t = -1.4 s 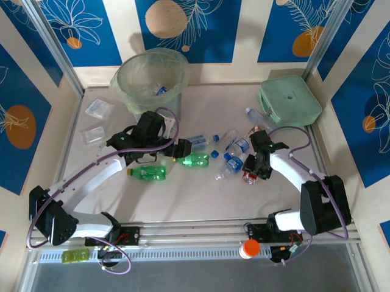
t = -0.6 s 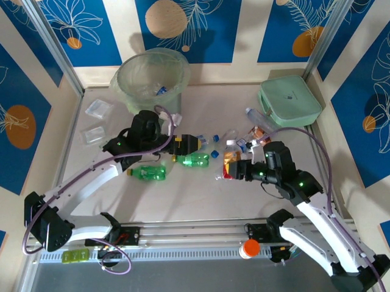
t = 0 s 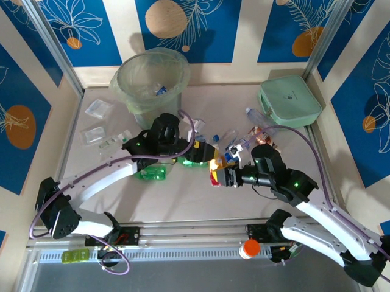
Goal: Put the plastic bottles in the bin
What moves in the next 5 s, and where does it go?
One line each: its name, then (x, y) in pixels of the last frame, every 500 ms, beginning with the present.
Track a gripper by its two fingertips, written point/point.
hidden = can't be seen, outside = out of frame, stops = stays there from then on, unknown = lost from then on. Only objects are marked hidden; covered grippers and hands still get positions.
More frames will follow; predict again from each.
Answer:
bottle with red and yellow label: (217, 167) (216, 164) (214, 162) (206, 147) (172, 88) (153, 73) (152, 86) (151, 90) (149, 93) (150, 108) (150, 108)
left gripper: (219, 154)/(214, 150) (217, 150)/(213, 147) (215, 146)/(212, 143) (206, 131)/(202, 130) (164, 73)/(160, 75) (146, 64)/(142, 70) (148, 77)/(143, 85) (150, 80)/(143, 88) (152, 83)/(142, 90) (157, 81)/(141, 93) (150, 68)/(136, 82)
right gripper: (213, 175)/(222, 169) (213, 175)/(226, 166) (214, 175)/(229, 163) (215, 174)/(232, 160) (219, 169)/(235, 155) (217, 168)/(233, 156) (213, 170)/(230, 158) (213, 171)/(229, 159) (212, 171)/(229, 159) (213, 172)/(230, 159) (216, 168)/(234, 157)

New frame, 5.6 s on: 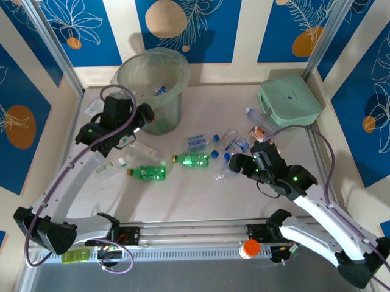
clear bottle with blue label: (230, 168) (230, 168) (230, 167) (232, 169) (230, 163) (214, 175) (213, 175) (214, 174) (214, 168) (212, 156) (194, 133)
left gripper: (154, 114)/(145, 123) (162, 135)/(154, 143) (164, 137)/(156, 146) (164, 137)/(157, 146) (183, 142)/(178, 146) (205, 144)/(195, 135) (215, 152)/(205, 141) (217, 154)/(210, 145) (217, 151)/(211, 143) (214, 138)/(209, 132) (192, 117)/(187, 116)
right gripper: (229, 163)/(241, 160) (228, 160)/(246, 180) (224, 160)/(241, 180) (227, 162)/(241, 179) (222, 163)/(231, 169) (208, 179)/(222, 169) (206, 179)/(221, 169) (207, 178)/(222, 168) (209, 177)/(225, 165) (214, 175)/(231, 159) (213, 172)/(230, 157)

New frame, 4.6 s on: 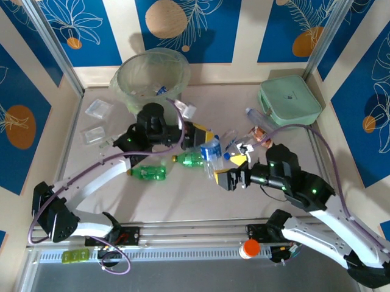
clear bottle with blue label: (211, 155) (190, 127) (168, 99) (153, 83) (155, 96) (158, 98) stops
left gripper: (214, 137)/(208, 131) (187, 112)/(181, 112) (159, 87)/(154, 92) (141, 66)/(133, 80) (143, 58)/(129, 85) (138, 63)/(124, 88) (118, 90)/(106, 113) (117, 129)/(103, 155) (135, 161)/(124, 189) (143, 161)/(134, 189) (151, 160)/(144, 182)
right gripper: (214, 175)/(231, 159) (212, 171)/(230, 157) (210, 167)/(228, 154) (208, 164)/(226, 153) (206, 165)/(224, 153) (208, 164)/(226, 153) (215, 167)/(233, 156) (217, 170)/(233, 161) (208, 168)/(221, 164) stops

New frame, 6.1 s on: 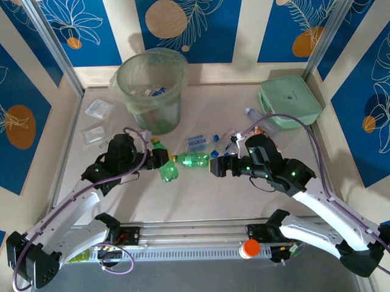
green bottle with yellow cap: (165, 161) (178, 163) (185, 165) (187, 166) (185, 127) (179, 84) (172, 69) (171, 80) (171, 84) stops
left gripper: (170, 155)/(162, 162) (186, 164)/(173, 153) (193, 170)/(179, 152) (194, 171)/(181, 153) (165, 146)/(145, 134) (140, 126)/(115, 120) (135, 122)/(109, 120) (138, 121)/(113, 119) (143, 123)/(122, 122) (132, 126)/(114, 139) (115, 131)/(98, 162)
right gripper: (209, 165)/(223, 159) (202, 156)/(214, 145) (188, 151)/(195, 140) (181, 150)/(185, 143) (184, 107)/(188, 108) (183, 62)/(187, 67) (173, 48)/(178, 54) (168, 53)/(176, 58) (181, 51)/(189, 56) (204, 95)/(213, 97) (221, 130)/(229, 132)

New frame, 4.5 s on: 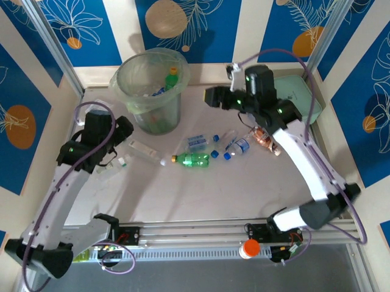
clear bottle with green and white label: hidden (113, 142) (113, 142) (113, 142) (112, 141) (108, 130) (134, 133) (163, 134) (187, 133) (197, 134) (201, 136)
left gripper: (132, 126)/(114, 139) (115, 131)/(98, 162) (107, 129)/(101, 158) (107, 131)/(106, 153) (106, 133)/(105, 151) (101, 122)/(101, 141) (130, 122)/(125, 137) (161, 118)/(153, 131) (189, 117)/(182, 127) (199, 120)/(192, 127) (202, 123)/(194, 128)
right gripper: (204, 95)/(213, 97) (221, 130)/(229, 132) (224, 141)/(232, 142) (225, 144)/(233, 145) (222, 145)/(231, 146) (222, 148)/(230, 148) (218, 150)/(229, 146) (210, 153)/(223, 146) (199, 151)/(208, 147) (199, 152)/(206, 149) (203, 155)/(208, 153)

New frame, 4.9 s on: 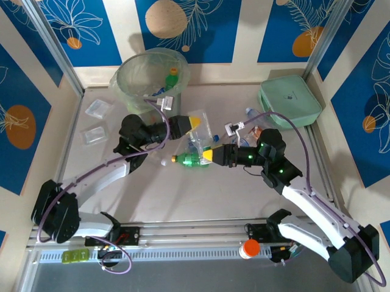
clear bottle with green and white label: (200, 135) (201, 137) (201, 137) (171, 93) (147, 70) (143, 74) (148, 85) (151, 86) stops
left gripper: (200, 122)/(193, 127) (206, 129)/(199, 133) (206, 128)/(199, 133) (174, 83)/(166, 91) (150, 60)/(138, 68) (151, 67)/(137, 73) (158, 75)/(143, 87) (158, 68)/(143, 87) (156, 62)/(140, 83) (153, 78)/(137, 98) (128, 91)/(114, 110)
right gripper: (203, 155)/(208, 153) (203, 157)/(208, 154) (203, 158)/(214, 150) (215, 152)/(225, 146) (223, 151)/(235, 145) (222, 151)/(233, 146) (220, 150)/(231, 146) (219, 149)/(230, 146) (220, 149)/(230, 146) (222, 150)/(232, 146) (224, 149)/(235, 145)

